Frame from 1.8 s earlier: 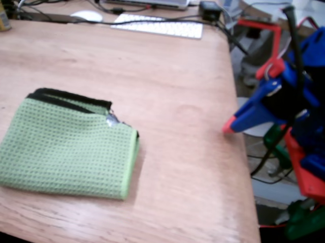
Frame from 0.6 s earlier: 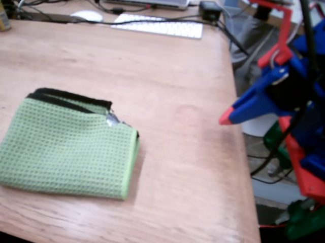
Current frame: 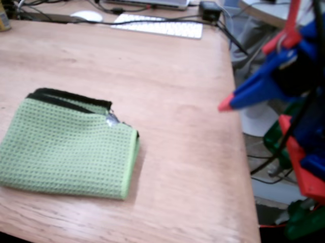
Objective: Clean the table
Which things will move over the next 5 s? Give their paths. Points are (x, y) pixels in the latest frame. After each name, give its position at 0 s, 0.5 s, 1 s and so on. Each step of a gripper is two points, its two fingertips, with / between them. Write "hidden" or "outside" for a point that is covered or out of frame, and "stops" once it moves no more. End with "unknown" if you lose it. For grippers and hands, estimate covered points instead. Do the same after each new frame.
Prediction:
green folded cloth: (69, 146) (69, 146) (69, 146) (69, 146) (77, 147) (120, 154) (163, 160) (187, 171) (187, 152) (170, 84) (153, 16)
blue gripper with red tips: (218, 108)/(220, 110) (186, 28)/(206, 71) (114, 46)/(121, 82) (54, 64)/(52, 96) (53, 80)/(56, 119) (103, 100)/(106, 130) (154, 121)/(156, 140) (177, 138)/(178, 153) (180, 148)/(181, 161) outside outside

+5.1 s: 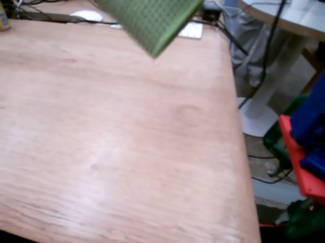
green folded cloth: (150, 3) (116, 65) (83, 128) (61, 103) (42, 57) (23, 10) (17, 118) (17, 115) (85, 82) (170, 49) (159, 63)
blue gripper with red tips: outside outside (81, 118)/(79, 129) outside outside outside (7, 104)/(3, 113) (19, 94)/(16, 100) (92, 69)/(90, 75) (179, 42)/(179, 48) (168, 50)/(168, 58)

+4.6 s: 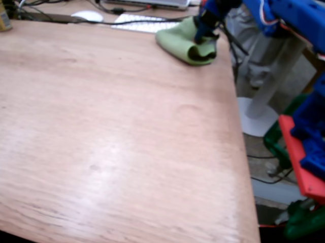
green folded cloth: (187, 42) (152, 68) (118, 94) (170, 161) (184, 179) (188, 184) (188, 182) (187, 178) stops
blue gripper with red tips: (196, 37)/(197, 42) (161, 53)/(161, 63) (127, 68)/(125, 83) (169, 127)/(167, 142) (179, 145)/(178, 159) (181, 150)/(185, 171) (182, 139)/(202, 187) (175, 96)/(197, 142) (208, 108)/(216, 126) (224, 118)/(225, 122) (222, 118)/(224, 121)

